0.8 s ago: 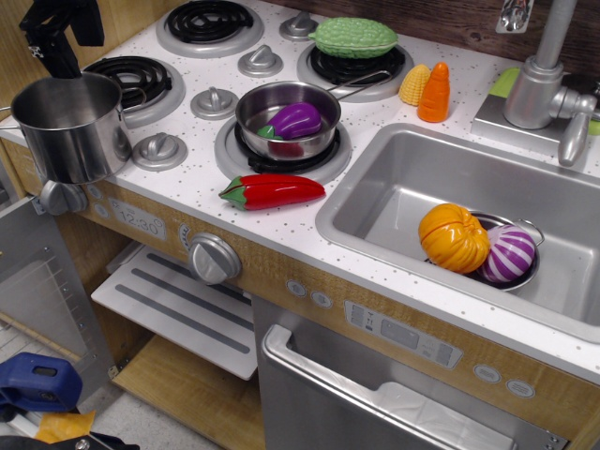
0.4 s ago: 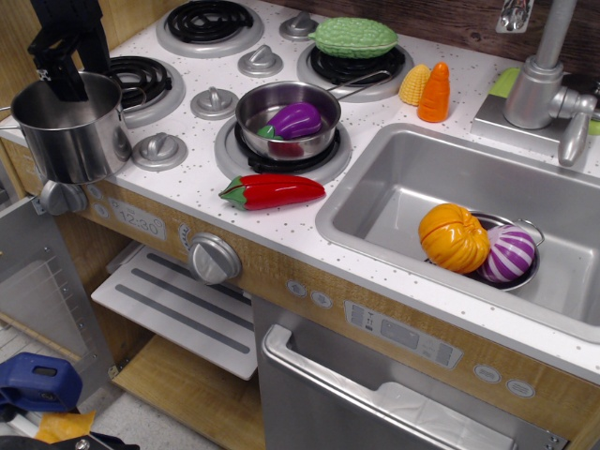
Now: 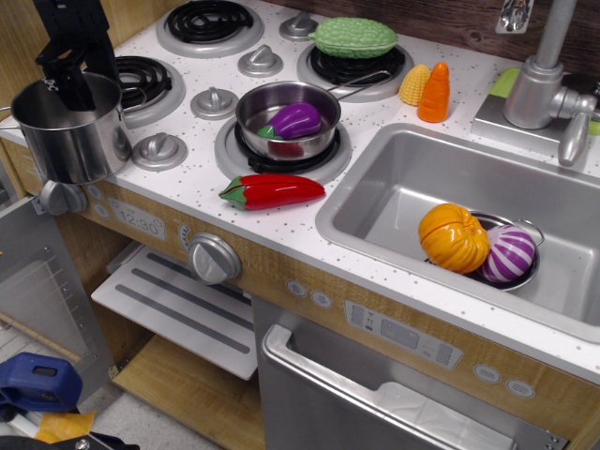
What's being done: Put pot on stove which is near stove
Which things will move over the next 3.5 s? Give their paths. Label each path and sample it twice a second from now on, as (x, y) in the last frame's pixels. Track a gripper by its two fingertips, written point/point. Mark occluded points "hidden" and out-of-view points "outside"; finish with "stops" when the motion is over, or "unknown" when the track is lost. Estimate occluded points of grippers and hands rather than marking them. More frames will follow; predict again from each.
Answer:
steel pot with two handles: (72, 127) (67, 130) (67, 113) (73, 69) (84, 43) (101, 45) (109, 44) (114, 45)
black robot gripper: (85, 110)/(109, 85) (86, 109)/(100, 95) (89, 89)/(97, 83) (96, 42)/(104, 36) (106, 14)/(113, 8) (118, 16)/(125, 10) (121, 21)/(132, 9) (122, 28)/(141, 4)

